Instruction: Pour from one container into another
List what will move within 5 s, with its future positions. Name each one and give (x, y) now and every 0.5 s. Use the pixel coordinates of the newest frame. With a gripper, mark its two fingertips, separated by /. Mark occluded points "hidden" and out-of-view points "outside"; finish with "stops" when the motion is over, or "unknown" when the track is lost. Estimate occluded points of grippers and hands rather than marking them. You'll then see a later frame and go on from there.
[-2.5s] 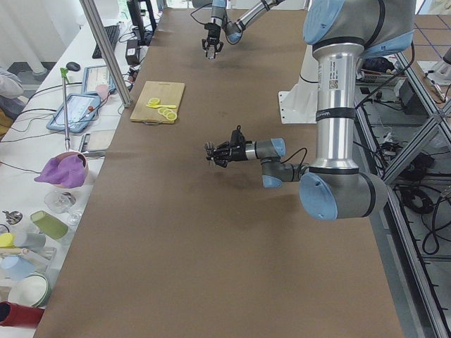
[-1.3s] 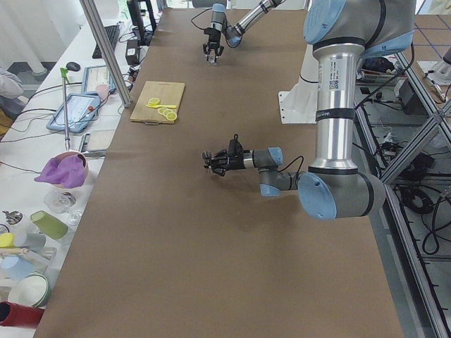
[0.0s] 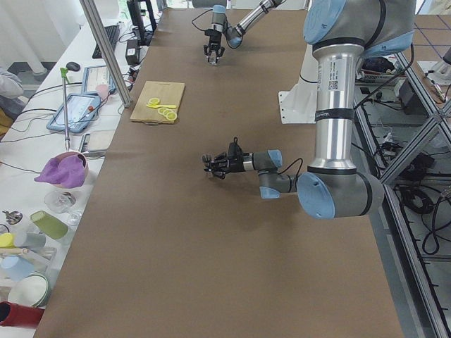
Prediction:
robot's left gripper: (204, 170)/(205, 166) (204, 170)/(205, 167) (204, 169)/(205, 166) (204, 169)/(205, 165) (204, 170)/(206, 165) (205, 172)/(207, 163) (205, 174)/(208, 162) (206, 174)/(209, 161) (212, 175)/(215, 160) (219, 175)/(223, 159) (228, 178)/(233, 162)
robot's right gripper: (216, 66)/(209, 65) (217, 66)/(208, 65) (219, 65)/(207, 63) (218, 62)/(205, 60) (216, 56)/(203, 54) (208, 46)/(196, 44) (195, 35)/(186, 31) (183, 22)/(179, 13) (189, 16)/(188, 8) (198, 11)/(200, 5) (210, 10)/(215, 5)

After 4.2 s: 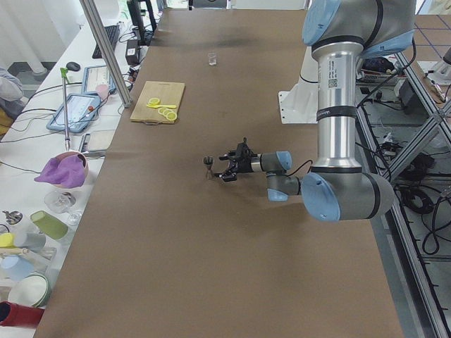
robot's left gripper: (215, 175)/(219, 160) (221, 175)/(226, 160) (233, 181)/(238, 164) (244, 194)/(248, 174) (246, 211)/(247, 190) (241, 217)/(238, 197) (241, 220)/(237, 200) (233, 223)/(232, 203) (220, 228)/(223, 207) (212, 232)/(217, 210) (219, 242)/(223, 218)
robot's right gripper: (191, 14)/(192, 7) (202, 10)/(205, 5) (214, 12)/(218, 7) (218, 10)/(223, 6) stops

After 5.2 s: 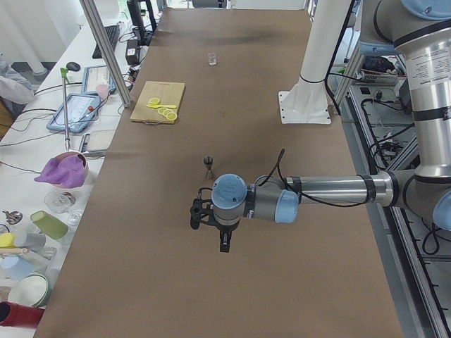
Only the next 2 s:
robot's left gripper: (224, 246)/(227, 220) (229, 249)/(229, 223) (218, 249)/(220, 224) (208, 239)/(210, 214) (208, 240)/(209, 215)

